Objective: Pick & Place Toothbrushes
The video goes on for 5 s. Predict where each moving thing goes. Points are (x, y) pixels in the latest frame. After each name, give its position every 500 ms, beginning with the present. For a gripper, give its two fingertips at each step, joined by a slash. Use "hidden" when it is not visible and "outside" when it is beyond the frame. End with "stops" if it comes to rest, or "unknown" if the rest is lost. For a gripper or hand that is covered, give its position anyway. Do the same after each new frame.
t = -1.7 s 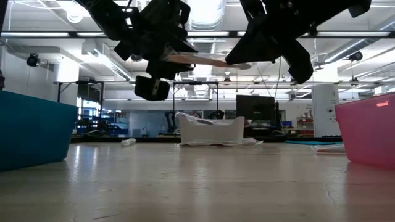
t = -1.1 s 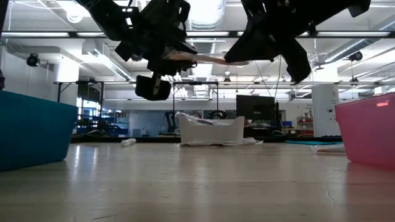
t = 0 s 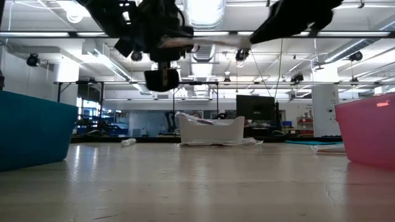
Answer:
orange wrapped toothbrush: (204, 41) (169, 27) (93, 9) (39, 19) (17, 55) (6, 82) hidden hidden hidden hidden hidden
robot's left gripper: (187, 44)/(187, 42) (171, 0)/outside (90, 19)/(87, 16) (8, 15)/(4, 13) outside outside outside outside outside outside (119, 12)/(121, 10)
robot's right gripper: (249, 44)/(247, 43) (283, 54)/(283, 55) (280, 64)/(282, 64) (277, 68)/(278, 67) (277, 69)/(278, 68) (276, 69)/(278, 68) (275, 68)/(277, 67) (275, 68)/(277, 67) (270, 61)/(272, 61) (270, 61)/(271, 61) (269, 68)/(271, 68)

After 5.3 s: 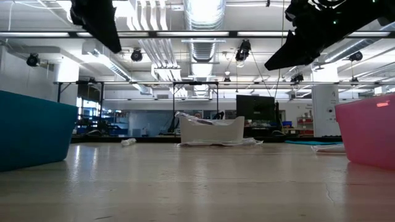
purple and white wrapped toothbrush: (216, 144) (216, 144) (216, 144) (216, 144) (216, 144) (218, 141) (222, 132) (221, 86) (209, 57) (202, 47) (195, 37)
robot's left gripper: (117, 50)/(120, 49) (108, 85)/(110, 84) (107, 90)/(109, 90) (103, 94)/(106, 94) (104, 94)/(106, 94) (105, 94)/(107, 93) (110, 93)/(113, 92) (143, 77)/(146, 70) (165, 50)/(168, 38) (172, 48)/(176, 35) (176, 45)/(179, 32)
robot's right gripper: (266, 67)/(268, 69) (256, 87)/(259, 87) (237, 101)/(238, 102) (232, 131)/(234, 129) (234, 150)/(236, 147) (236, 149)/(236, 149) (250, 137)/(249, 137) (252, 89)/(251, 89) (236, 61)/(236, 60) (231, 54)/(231, 53) (226, 44)/(226, 43)

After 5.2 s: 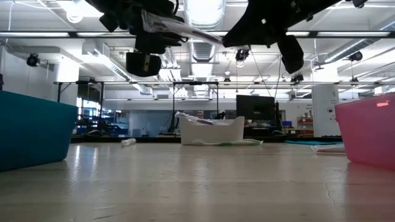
purple and white wrapped toothbrush: (193, 33) (193, 32) (193, 31) (193, 30) (193, 36) (195, 36) (203, 37) (211, 25) (231, 20) (248, 21) (257, 17)
robot's left gripper: (176, 45)/(179, 31) (177, 41)/(179, 27) (177, 45)/(181, 21) (178, 41)/(182, 17) (181, 35)/(182, 25) (180, 37)/(181, 33) (190, 49)/(190, 46) (212, 34)/(212, 32) (230, 41)/(231, 40) (259, 37)/(259, 37) (261, 31)/(262, 30)
robot's right gripper: (224, 44)/(224, 44) (223, 46)/(223, 46) (223, 46)/(223, 46) (221, 46)/(221, 46) (221, 48)/(221, 48) (224, 46)/(223, 42) (265, 16)/(268, 5) (279, 21)/(285, 21) (270, 30)/(271, 35) (267, 19)/(267, 25) (262, 18)/(264, 26)

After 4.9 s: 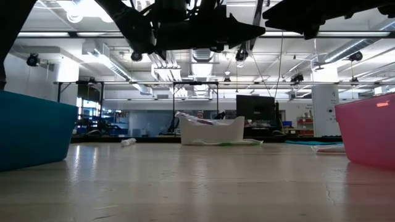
purple and white wrapped toothbrush: (257, 17) (257, 17) (257, 17) (257, 18) (256, 26) (241, 36) (220, 66) (214, 84) (212, 100) (210, 115) (206, 117)
robot's left gripper: (261, 31)/(262, 30) (261, 31)/(262, 30) (261, 31)/(261, 31) (259, 36)/(261, 32) (205, 57)/(206, 49) (164, 40)/(165, 30) (144, 40)/(143, 30) (140, 50)/(139, 39) (139, 53)/(138, 43) stops
robot's right gripper: (263, 17)/(265, 24) (258, 15)/(260, 23) (251, 15)/(252, 18) (252, 18)/(252, 19) (250, 32)/(250, 33) (239, 46)/(239, 47) (221, 74)/(222, 74) (215, 95)/(216, 95) (213, 109)/(214, 109) (217, 125)/(217, 125) (216, 122)/(218, 123)

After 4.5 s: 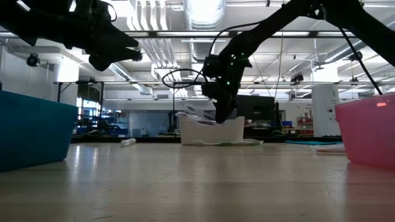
green and white wrapped toothbrush: (227, 142) (227, 142) (227, 142) (227, 142) (227, 142) (227, 142) (227, 142) (227, 142) (227, 142) (235, 138) (248, 101)
robot's right gripper: (217, 125)/(217, 125) (216, 122)/(218, 123) (223, 96)/(226, 98) (246, 74)/(247, 77) (254, 82)/(255, 84) (252, 108)/(253, 109) (251, 131)/(253, 130) (251, 147)/(253, 145) (252, 147)/(253, 147) (259, 144)/(259, 145) (274, 107)/(274, 108)

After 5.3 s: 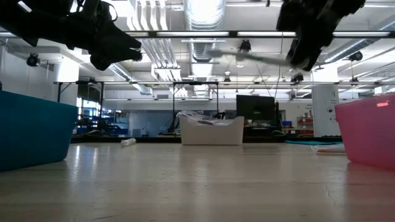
green and white wrapped toothbrush: (257, 59) (306, 49) (351, 51) (393, 57) hidden hidden hidden hidden hidden hidden hidden
robot's right gripper: (291, 68)/(291, 68) (366, 41)/(366, 42) outside outside outside outside outside (348, 68)/(341, 72) (318, 89)/(314, 92) (329, 124)/(323, 124) (333, 147)/(325, 146)

